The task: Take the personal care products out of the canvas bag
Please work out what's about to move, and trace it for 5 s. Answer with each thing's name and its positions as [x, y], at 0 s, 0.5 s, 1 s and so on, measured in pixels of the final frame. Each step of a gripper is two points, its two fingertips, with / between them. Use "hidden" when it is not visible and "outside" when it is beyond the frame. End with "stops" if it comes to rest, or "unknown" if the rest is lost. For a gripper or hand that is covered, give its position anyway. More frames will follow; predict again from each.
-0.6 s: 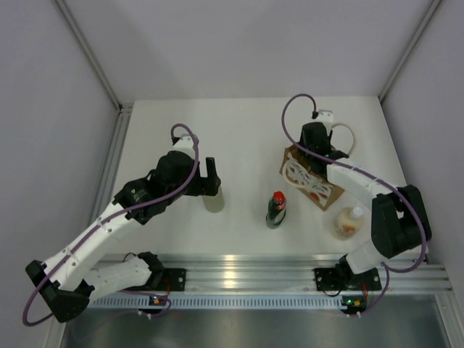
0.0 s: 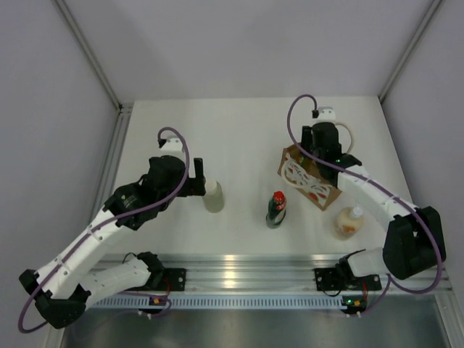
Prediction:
yellow dish soap bottle with red cap: [308, 162] [309, 159] [310, 155] [310, 162] hidden hidden hidden [308, 160] [301, 146] [288, 132] [257, 156]
robot's left gripper: [175, 178]/[203, 179] [159, 177]/[188, 176] [158, 178]/[187, 176] [158, 178]/[187, 175] [158, 178]/[187, 175] [158, 178]/[187, 175] [158, 178]/[187, 176] [158, 179]/[187, 177] [156, 179]/[185, 176] [154, 180]/[184, 176] [148, 180]/[178, 175]
robot's right gripper: [304, 144]/[315, 144] [309, 139]/[321, 138] [311, 138]/[323, 137] [308, 155]/[318, 153] [304, 155]/[315, 154] [301, 156]/[314, 156] [304, 155]/[313, 156] [308, 145]/[318, 145] [312, 122]/[323, 121] [291, 105]/[302, 102] [243, 148]/[251, 142]

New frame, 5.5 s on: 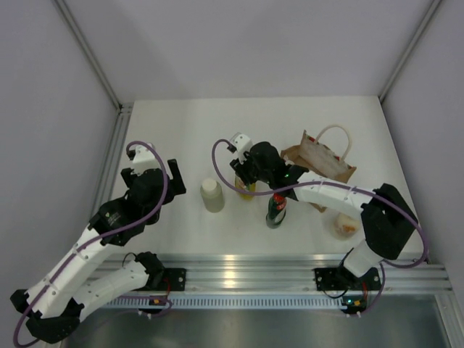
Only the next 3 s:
robot's left gripper: [148, 181]/[177, 175] [148, 181]/[177, 175] [142, 180]/[171, 173] [128, 182]/[156, 169] [119, 184]/[147, 171] [123, 184]/[151, 173] [127, 189]/[156, 179]
robot's right gripper: [236, 172]/[242, 165] [228, 176]/[240, 162] [232, 159]/[253, 141] [291, 145]/[322, 142] [337, 162]/[370, 164] [352, 172]/[386, 175] [360, 176]/[394, 181]

